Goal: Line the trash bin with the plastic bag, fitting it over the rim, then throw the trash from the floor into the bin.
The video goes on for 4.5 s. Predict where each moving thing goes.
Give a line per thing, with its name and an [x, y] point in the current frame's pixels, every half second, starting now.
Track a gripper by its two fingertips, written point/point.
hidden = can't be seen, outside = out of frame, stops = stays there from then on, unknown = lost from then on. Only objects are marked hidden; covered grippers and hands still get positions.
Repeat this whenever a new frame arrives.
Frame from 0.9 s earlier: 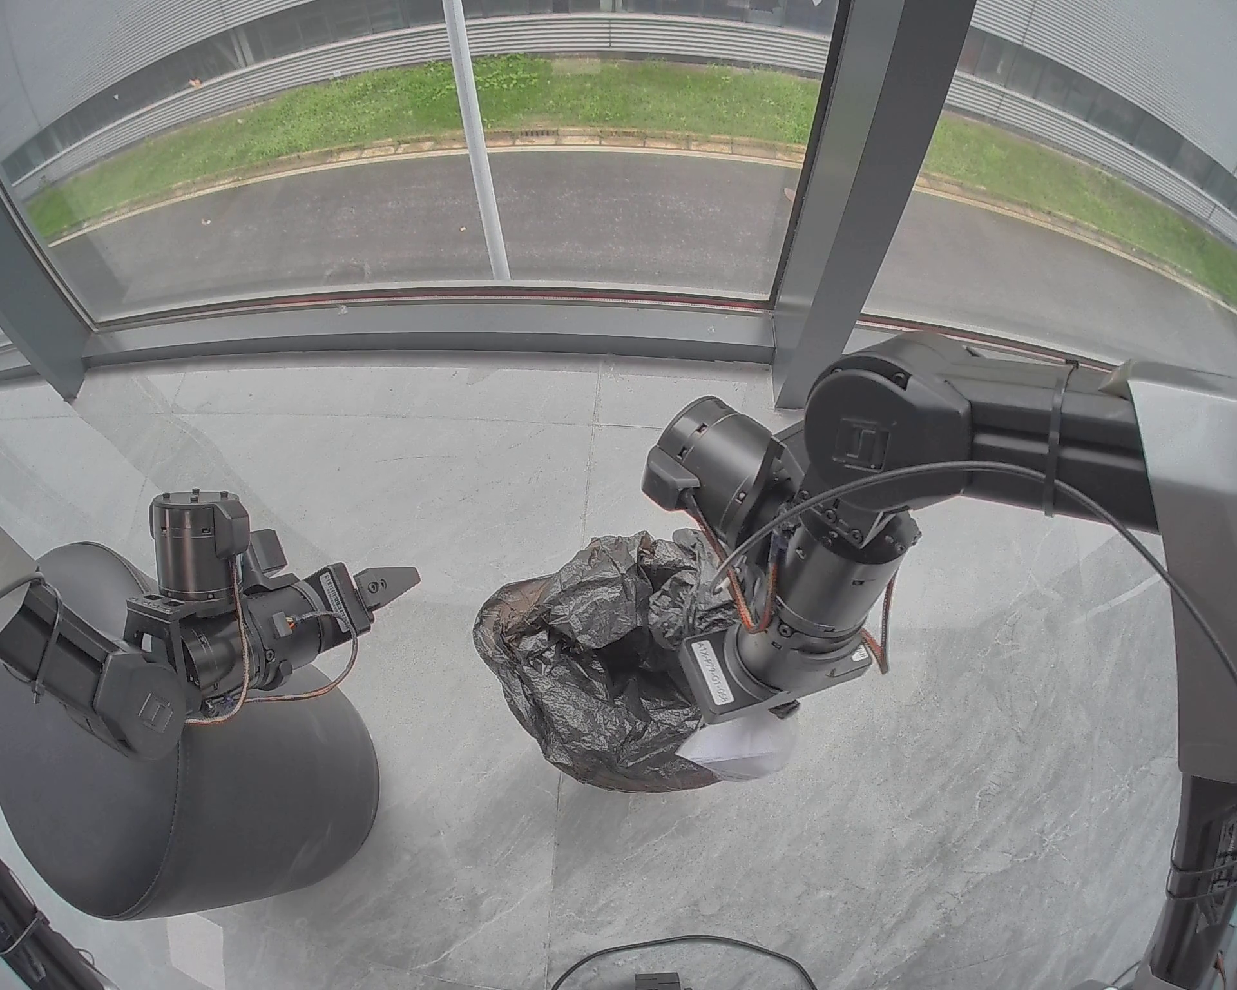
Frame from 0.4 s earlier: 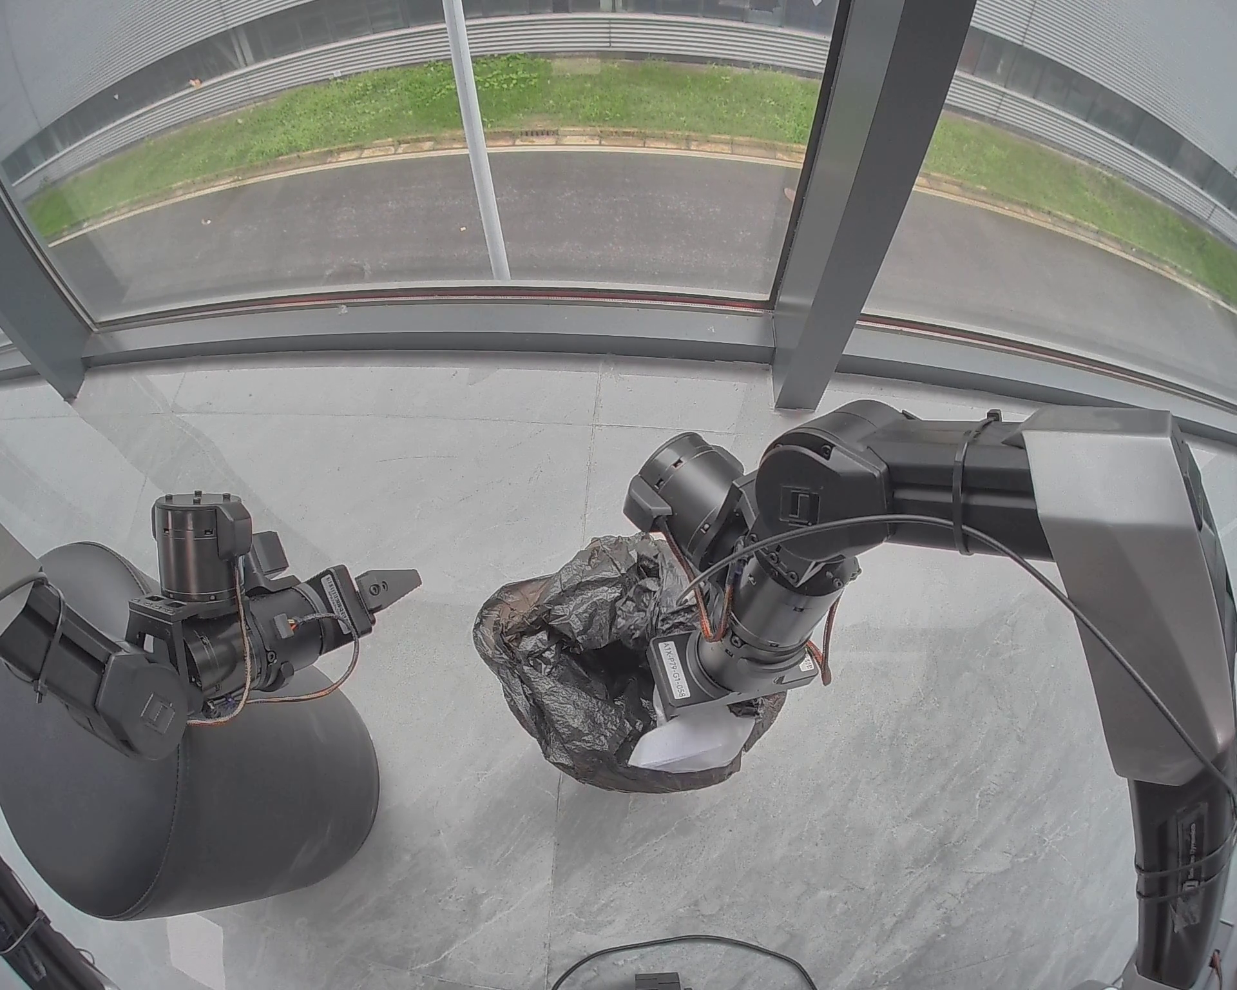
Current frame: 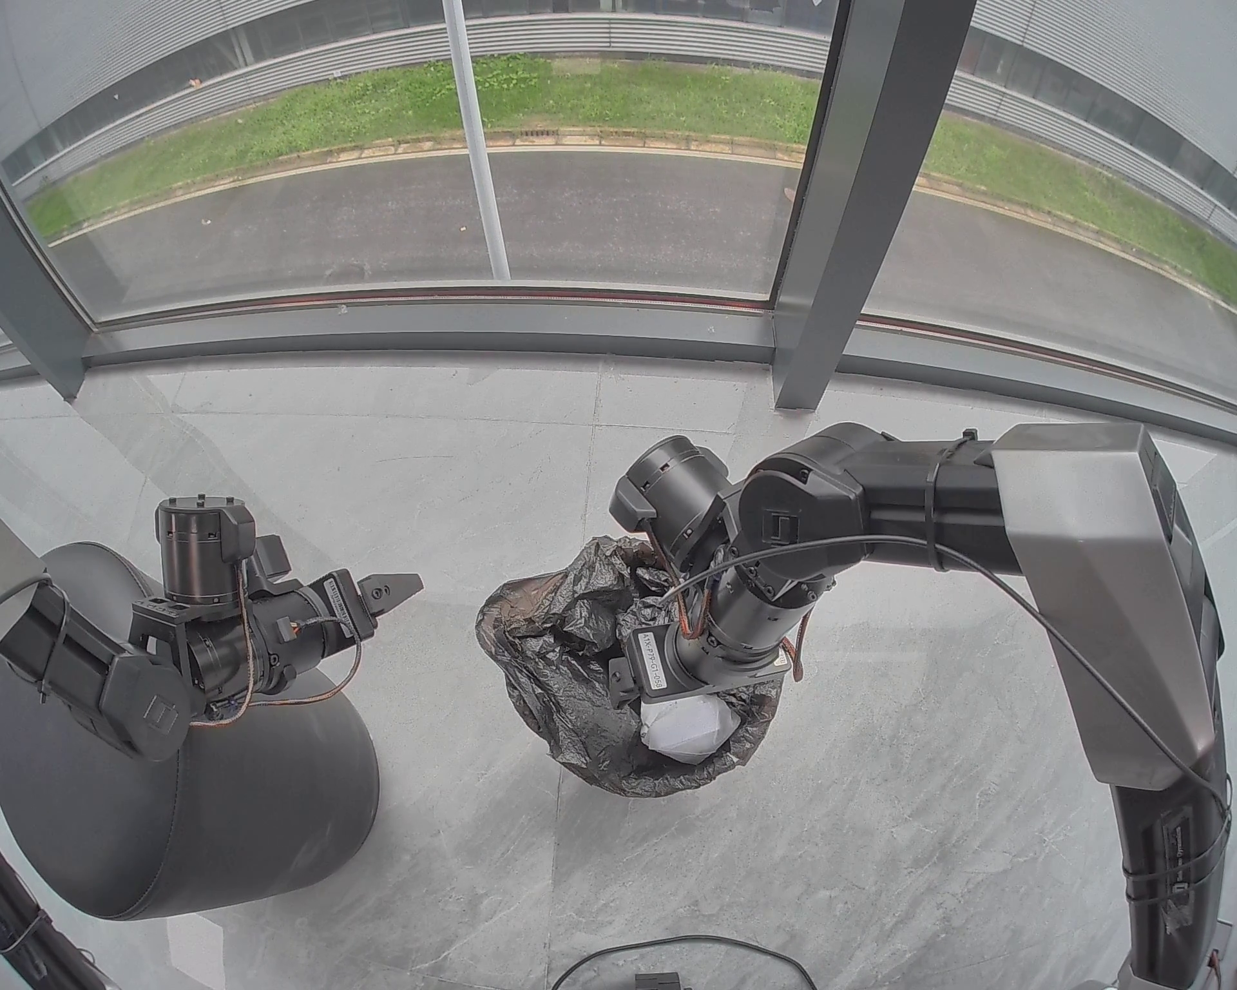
crumpled white paper: [686, 721] [682, 723] [673, 732] [667, 729] [661, 720] stops
robot's left gripper: [345, 618]/[420, 582] [353, 614]/[427, 579] [357, 623]/[431, 590] [363, 632]/[438, 600] [364, 632]/[439, 601] [368, 636]/[444, 606] [370, 638]/[445, 607] [366, 633]/[441, 601] [334, 603]/[416, 573] [156, 667]/[226, 654]
robot's right gripper: [623, 701]/[734, 681] [599, 700]/[705, 680] [613, 732]/[707, 711] [617, 737]/[707, 714] [601, 693]/[696, 671] [580, 671]/[668, 651] [598, 685]/[682, 665] [601, 689]/[691, 660] [772, 840]/[868, 775] [852, 809]/[958, 728]

